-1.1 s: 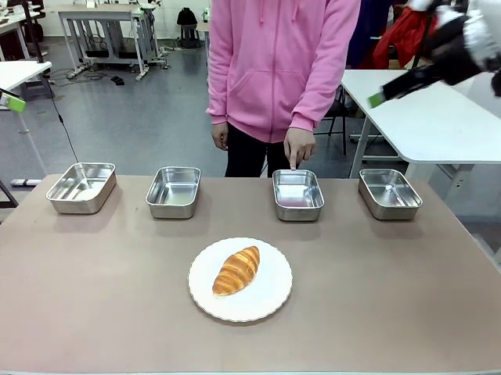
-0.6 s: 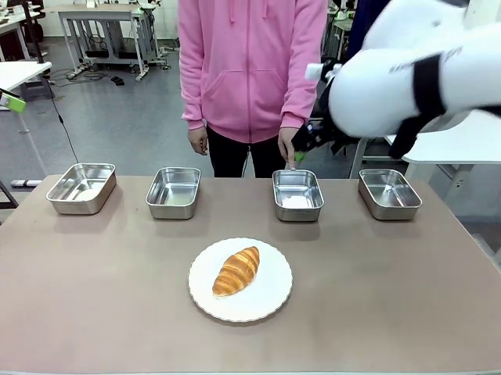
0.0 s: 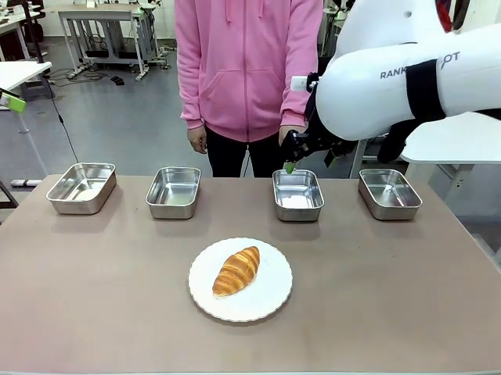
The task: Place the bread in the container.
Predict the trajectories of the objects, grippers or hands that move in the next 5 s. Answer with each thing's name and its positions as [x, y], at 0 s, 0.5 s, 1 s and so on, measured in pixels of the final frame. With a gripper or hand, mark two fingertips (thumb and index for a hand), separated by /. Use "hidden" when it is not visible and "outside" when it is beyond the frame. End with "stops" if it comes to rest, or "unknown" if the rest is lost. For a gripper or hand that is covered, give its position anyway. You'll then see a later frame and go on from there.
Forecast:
golden croissant: [236, 271] [236, 271] [236, 271] [236, 271] [236, 271] [236, 271] [236, 271] [234, 272] [232, 272] [232, 267] [245, 244]
hand on the right: [283, 153]/[290, 166] [283, 152]/[290, 163] [283, 151]/[290, 160] [284, 150]/[291, 157] [284, 148]/[292, 155] [285, 147]/[294, 153] [286, 145]/[296, 152] [286, 146]/[296, 152] [286, 147]/[297, 153] [286, 147]/[295, 154] [285, 147]/[292, 154]
robot's right gripper: [325, 166]/[288, 170] [310, 180]/[271, 182] [265, 229]/[226, 216] [247, 252]/[211, 236] [254, 263]/[218, 248] [260, 274]/[224, 258] [260, 277]/[225, 261] [256, 281]/[226, 267] [247, 278]/[227, 269] [248, 279]/[227, 269] [258, 252]/[236, 244]

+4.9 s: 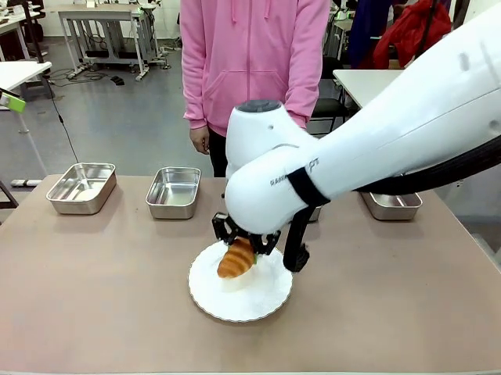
golden croissant: [237, 256] [276, 200] [307, 174] [305, 173] [305, 183] [304, 187] [299, 195] [296, 197] stops
robot's right gripper: [254, 262]/[232, 254] [293, 195]/[270, 193] [313, 177]/[292, 178] [311, 175]/[291, 176] [310, 184]/[292, 185] [311, 185]/[287, 188] [310, 180]/[283, 184] [311, 177]/[283, 181] [310, 176]/[283, 181] [308, 173]/[280, 178] [311, 165]/[279, 174]

